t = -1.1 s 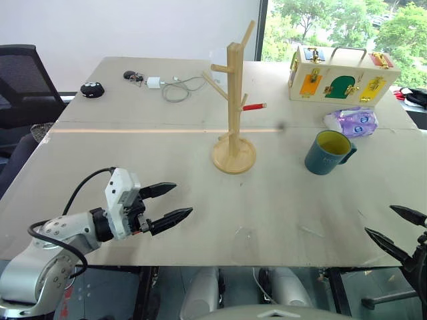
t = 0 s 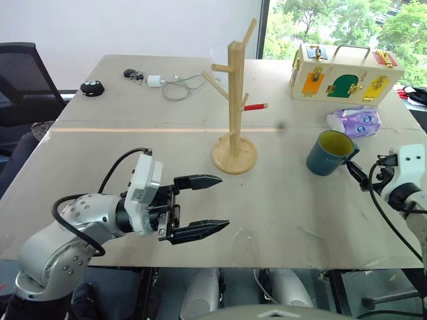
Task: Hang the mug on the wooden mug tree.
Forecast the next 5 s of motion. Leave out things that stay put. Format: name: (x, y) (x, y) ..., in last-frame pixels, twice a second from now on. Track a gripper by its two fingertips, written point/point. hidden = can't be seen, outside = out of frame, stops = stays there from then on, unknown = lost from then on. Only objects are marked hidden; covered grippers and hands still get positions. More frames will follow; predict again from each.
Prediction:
teal mug with yellow-green interior: (331, 153) (326, 150) (321, 148) (317, 145) (310, 143) (307, 140) (297, 134) (271, 130) (259, 131) (250, 137) (252, 138)
left gripper: (222, 180)/(230, 222) (220, 179)/(228, 220) (216, 177)/(226, 218) (213, 176)/(224, 215) (208, 179)/(220, 217) (203, 178)/(217, 215) (194, 173)/(208, 208) (174, 167)/(186, 199) (164, 168)/(177, 199) (161, 168)/(174, 199) (163, 169)/(179, 197)
right gripper: (351, 161)/(346, 161) (343, 156)/(339, 157) (338, 151)/(334, 153) (333, 146)/(330, 149) (325, 143)/(321, 145) (321, 138)/(318, 141) (308, 127)/(306, 131) (277, 109)/(276, 113) (269, 103)/(267, 112) (270, 102)/(264, 120) (280, 103)/(272, 127)

